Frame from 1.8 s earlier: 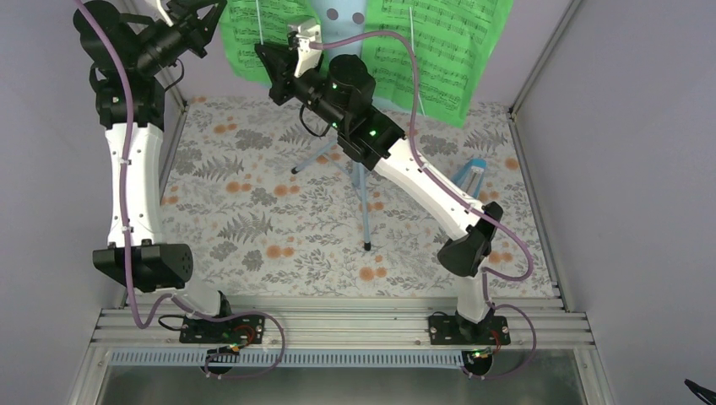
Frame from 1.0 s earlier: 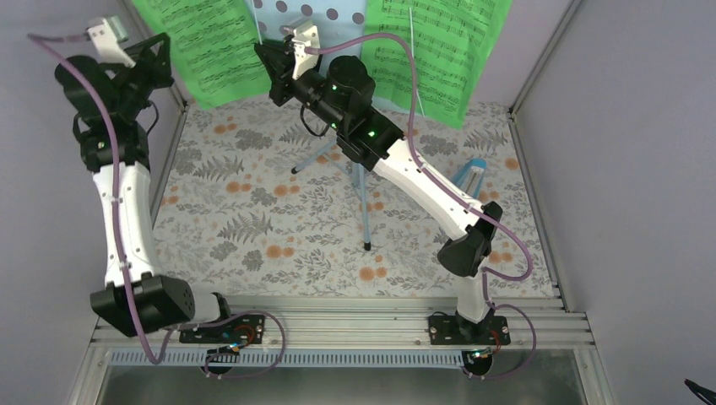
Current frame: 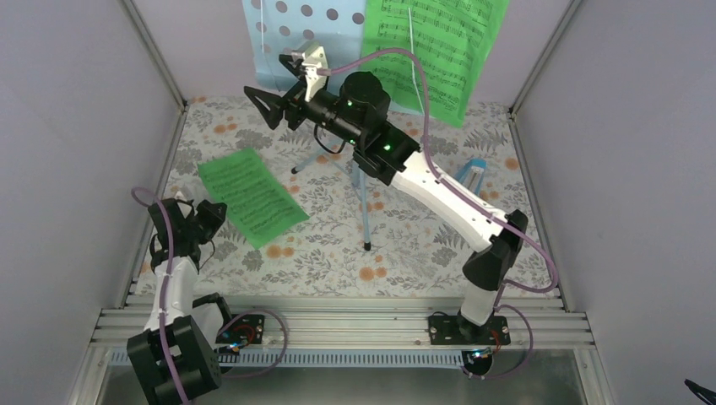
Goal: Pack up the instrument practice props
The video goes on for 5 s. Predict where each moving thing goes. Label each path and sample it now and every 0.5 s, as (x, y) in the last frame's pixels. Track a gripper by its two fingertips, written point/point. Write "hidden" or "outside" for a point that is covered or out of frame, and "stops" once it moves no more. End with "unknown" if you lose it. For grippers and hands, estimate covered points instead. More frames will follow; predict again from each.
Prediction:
green sheet music page: (253, 197) (249, 212) stops
robot's left gripper: (223, 205)/(224, 205) (222, 220)/(222, 219) (213, 232)/(229, 211) (205, 229)/(224, 205) (207, 197)/(234, 179) (226, 161)/(255, 157) (245, 126)/(272, 137) (274, 106)/(296, 126) (330, 104)/(349, 127) (340, 83)/(364, 100) (332, 30)/(359, 49)
robot's right gripper: (246, 90)/(280, 60) (270, 126)/(297, 88) (313, 155)/(339, 112) (341, 157)/(375, 122) (373, 163)/(411, 142) (401, 166)/(442, 157) (429, 147)/(473, 139) (401, 132)/(441, 110) (374, 105)/(410, 90) (389, 94)/(426, 86) (386, 82)/(419, 77)

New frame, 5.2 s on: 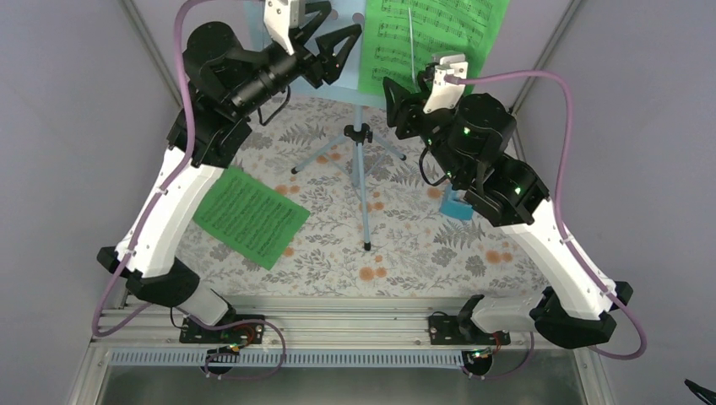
green sheet music page: (428, 48) (428, 48) (428, 48) (430, 47) (429, 46) (414, 44) (366, 47) (325, 97) (308, 150) (318, 189) (303, 206)
robot's left gripper: (331, 7)/(360, 29) (358, 1)/(380, 26) (371, 4)/(388, 27) (379, 14)/(385, 22) (382, 18)/(383, 19) (370, 10)/(370, 10) (318, 20)/(319, 20) (254, 94)/(254, 95) (281, 161)/(282, 161) (291, 184)/(291, 184) (281, 203)/(281, 203)
robot's right gripper: (387, 80)/(419, 75) (388, 80)/(418, 76) (388, 80)/(416, 76) (394, 77)/(415, 74) (407, 71)/(409, 71) (407, 79)/(409, 78) (405, 77)/(407, 77) (402, 76)/(409, 74) (375, 91)/(419, 77) (396, 112)/(444, 95) (429, 128)/(479, 121)

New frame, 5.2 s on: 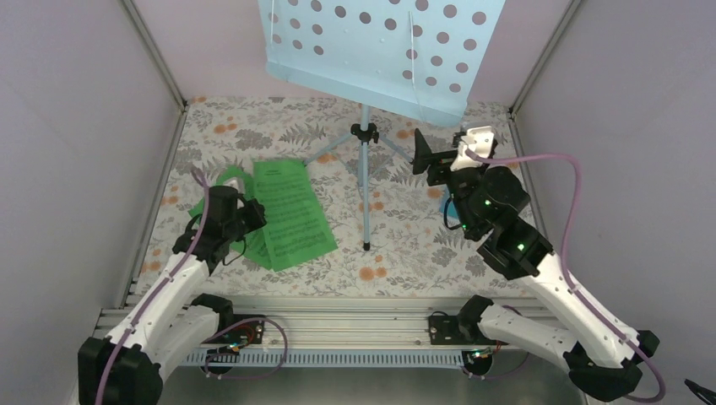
robot's left gripper: (262, 208)/(262, 207) (249, 211)/(251, 209) (230, 220)/(256, 201) (244, 146)/(280, 142) (230, 129)/(273, 133) (224, 126)/(267, 132) (225, 129)/(268, 136) stops
robot's right gripper: (417, 131)/(466, 124) (403, 135)/(450, 126) (398, 142)/(442, 133) (383, 178)/(418, 165) (385, 169)/(405, 174) (378, 145)/(384, 165) (373, 130)/(371, 148) (374, 129)/(374, 142) stops

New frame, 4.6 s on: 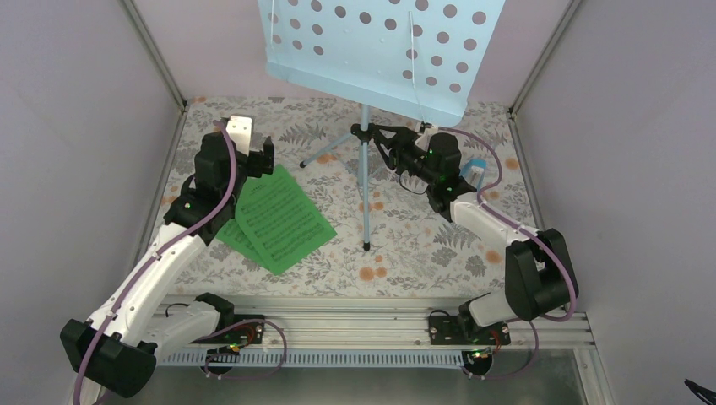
robot's left gripper: (226, 131)/(269, 138) (226, 131)/(269, 138) (226, 131)/(269, 138) (227, 131)/(269, 138) (258, 135)/(293, 145) (343, 169)/(362, 180) (359, 169)/(371, 176) (366, 173)/(369, 175) (363, 181)/(366, 183) stops
robot's right gripper: (376, 127)/(377, 140) (376, 130)/(376, 140) (375, 131)/(376, 140) (376, 131)/(378, 135) (376, 132)/(390, 133) (375, 144)/(387, 141) (374, 136)/(378, 134) (374, 137)/(377, 135) (378, 146)/(381, 144) (379, 147)/(381, 145) (383, 152)/(393, 141)

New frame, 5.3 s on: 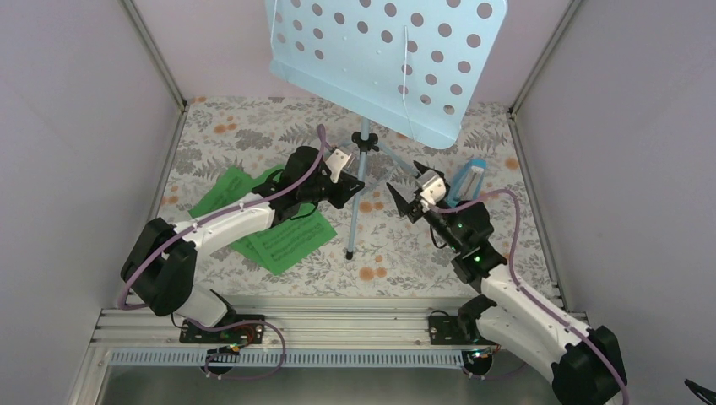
robot's right gripper: (388, 182)/(414, 162) (381, 169)/(396, 169) (376, 150)/(376, 168) (381, 141)/(380, 158) (378, 139)/(377, 153) (376, 145)/(375, 150) (375, 147)/(375, 149) (377, 148)/(377, 149) (382, 153)/(383, 153) (384, 151)/(386, 150) (403, 153)/(424, 148)

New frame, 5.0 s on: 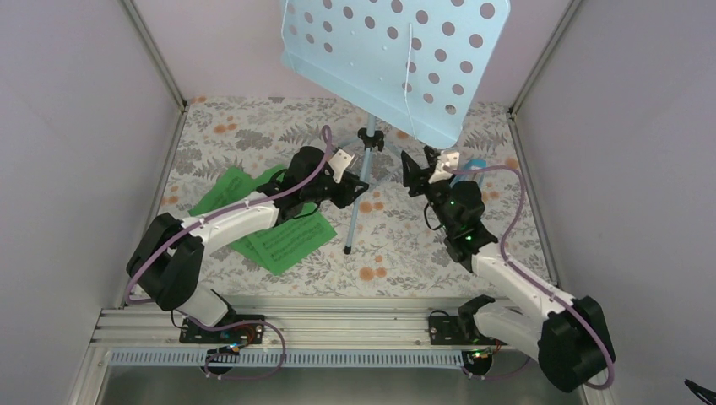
robot's right gripper: (403, 152)/(425, 148) (384, 148)/(398, 144) (379, 144)/(381, 143) (381, 144)/(383, 142) (381, 143)/(384, 140) (390, 149)/(422, 130) (386, 165)/(403, 167) (388, 154)/(385, 172) (382, 142)/(378, 158) (380, 139)/(378, 148) (379, 142)/(379, 145)

